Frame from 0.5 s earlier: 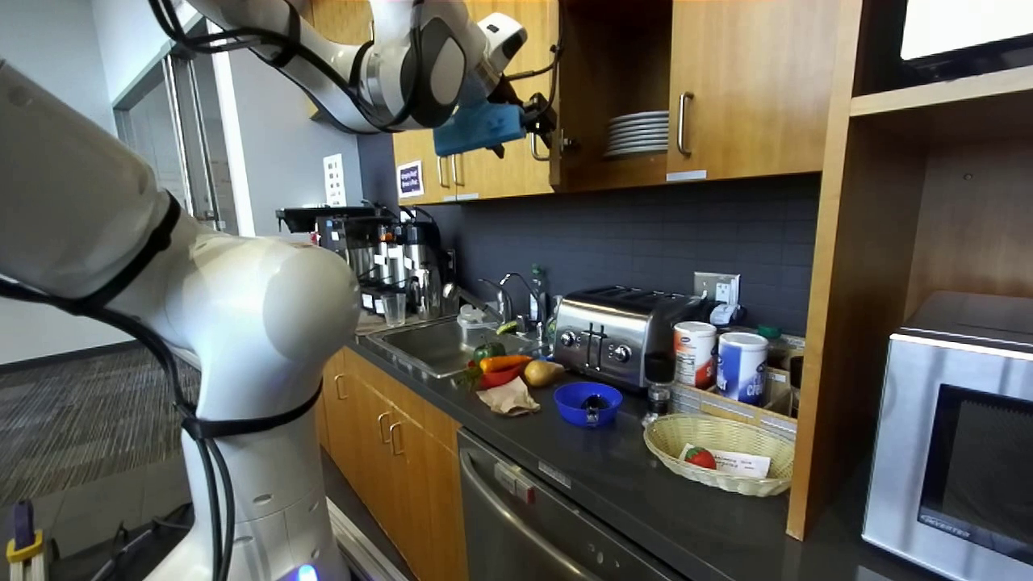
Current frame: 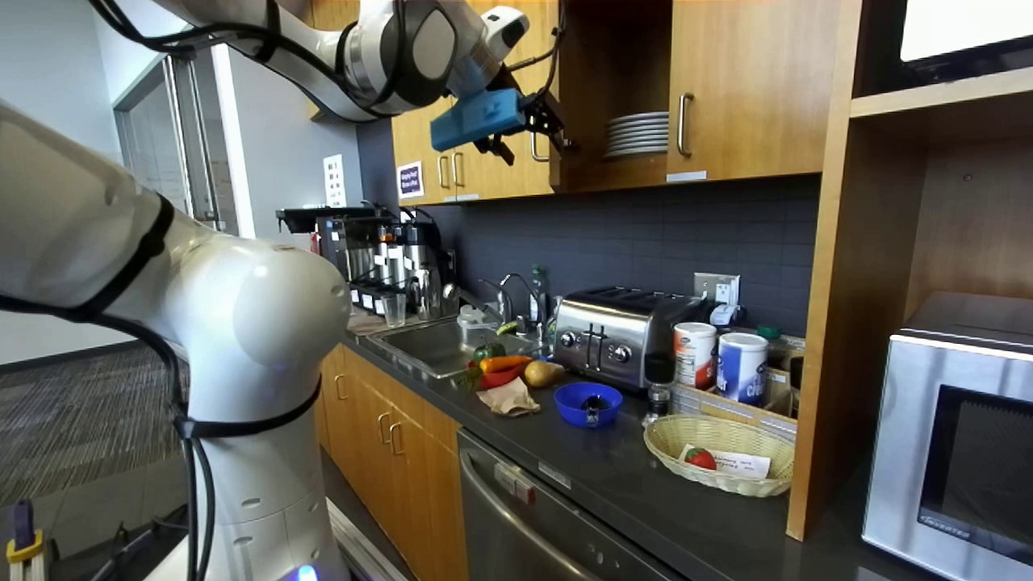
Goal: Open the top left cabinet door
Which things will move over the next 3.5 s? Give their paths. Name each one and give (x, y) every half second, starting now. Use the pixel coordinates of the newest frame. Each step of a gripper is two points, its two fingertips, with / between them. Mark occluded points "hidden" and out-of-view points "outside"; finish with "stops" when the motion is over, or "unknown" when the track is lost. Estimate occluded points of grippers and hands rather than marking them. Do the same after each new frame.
gripper: (560, 149)/(515, 162) (576, 170)/(531, 189) (581, 197)/(537, 215) (588, 228)/(545, 240) (600, 249)/(560, 256) (610, 265)/(571, 268) stops

